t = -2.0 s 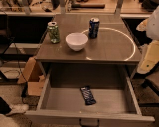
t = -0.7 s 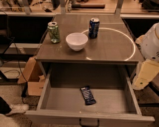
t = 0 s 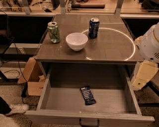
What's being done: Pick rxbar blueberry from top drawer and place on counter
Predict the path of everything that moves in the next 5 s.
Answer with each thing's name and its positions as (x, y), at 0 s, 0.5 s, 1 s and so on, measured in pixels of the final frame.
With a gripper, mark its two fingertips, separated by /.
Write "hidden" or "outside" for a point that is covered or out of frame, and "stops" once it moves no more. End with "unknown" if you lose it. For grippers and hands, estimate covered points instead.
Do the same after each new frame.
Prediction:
robot gripper with yellow fingers: (134, 89)/(134, 42) (118, 91)/(122, 49) (107, 94)/(111, 56) (105, 97)/(110, 60) (101, 104)/(108, 68) (99, 105)/(107, 71) (95, 107)/(104, 75) (88, 102)/(97, 73) (85, 100)/(94, 72) (86, 102)/(98, 75) (86, 103)/(100, 78)

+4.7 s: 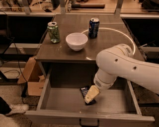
robot gripper with yellow fingers: (86, 102)/(99, 76) (86, 103)/(101, 79) (86, 104)/(102, 81) (85, 105)/(103, 83) (85, 106)/(104, 85) (82, 106)/(102, 88) (80, 108)/(101, 90) (80, 109)/(100, 92) (79, 109)/(99, 92) (74, 104)/(98, 90) (76, 102)/(100, 90)

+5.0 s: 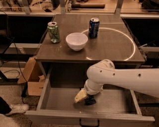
dark blue RXBAR snack bar: (88, 96) (88, 96) (88, 95) (87, 95) (87, 94) (88, 92) (89, 90) (90, 88) (94, 85) (99, 82) (104, 80)
robot gripper with yellow fingers: (76, 102)/(100, 90) (81, 101)/(98, 92) (85, 100)/(92, 95) (85, 100)/(91, 96) (85, 99)/(91, 95) (87, 97)/(92, 93) (89, 96)/(93, 92) (91, 94)/(95, 91) (95, 92)/(100, 88) (100, 89)/(105, 85) (104, 86)/(109, 83)

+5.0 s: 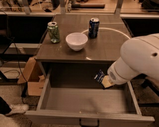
dark blue RXBAR snack bar: (104, 80) (108, 71) (112, 63) (118, 51) (123, 44) (111, 51) (106, 54) (106, 52) (112, 43) (112, 40) (113, 37)
robot gripper with yellow fingers: (104, 86)/(109, 83) (109, 78)/(113, 74) (113, 69)/(117, 66) (119, 56)/(123, 54) (123, 48)/(127, 46) (112, 54)/(116, 52) (107, 57)/(111, 54) (107, 54)/(111, 52) (113, 46)/(117, 44) (114, 43)/(118, 41) (115, 40)/(119, 38)

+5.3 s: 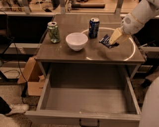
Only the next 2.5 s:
dark blue RXBAR snack bar: (109, 42) (106, 45) (104, 47) (103, 48) stops
robot gripper with yellow fingers: (110, 44)/(114, 42) (108, 47)/(112, 45) (106, 48)/(110, 47) (105, 49)/(109, 48) stops

